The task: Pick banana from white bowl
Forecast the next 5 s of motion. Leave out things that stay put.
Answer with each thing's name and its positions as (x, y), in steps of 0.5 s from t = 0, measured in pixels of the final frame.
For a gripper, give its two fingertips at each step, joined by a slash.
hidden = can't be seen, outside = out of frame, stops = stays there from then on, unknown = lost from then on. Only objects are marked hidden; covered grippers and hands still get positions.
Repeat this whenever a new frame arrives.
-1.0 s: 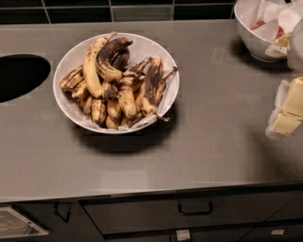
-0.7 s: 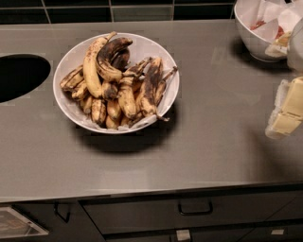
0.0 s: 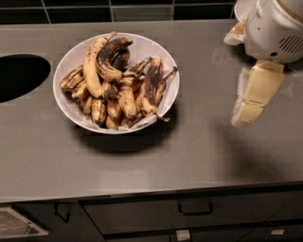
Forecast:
robot gripper with yellow fingers: (237, 124)/(227, 41) (216, 119)/(203, 38) (212, 114)/(200, 34) (190, 99)/(179, 25) (169, 84)/(158, 16) (151, 83)/(146, 17) (134, 82)/(134, 18) (121, 84)/(126, 23) (108, 85)/(118, 28) (96, 88)/(116, 38) (93, 91)/(114, 42)

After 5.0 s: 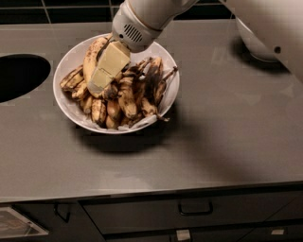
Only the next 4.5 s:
robot gripper with yellow fingers: (93, 91)/(114, 42) (90, 92)/(112, 43) (88, 94)/(112, 48) (88, 89)/(112, 50) (88, 84)/(112, 52) (90, 80)/(112, 54) (95, 78)/(112, 57) (99, 77)/(112, 59) (101, 76)/(112, 59) (101, 73)/(111, 57)

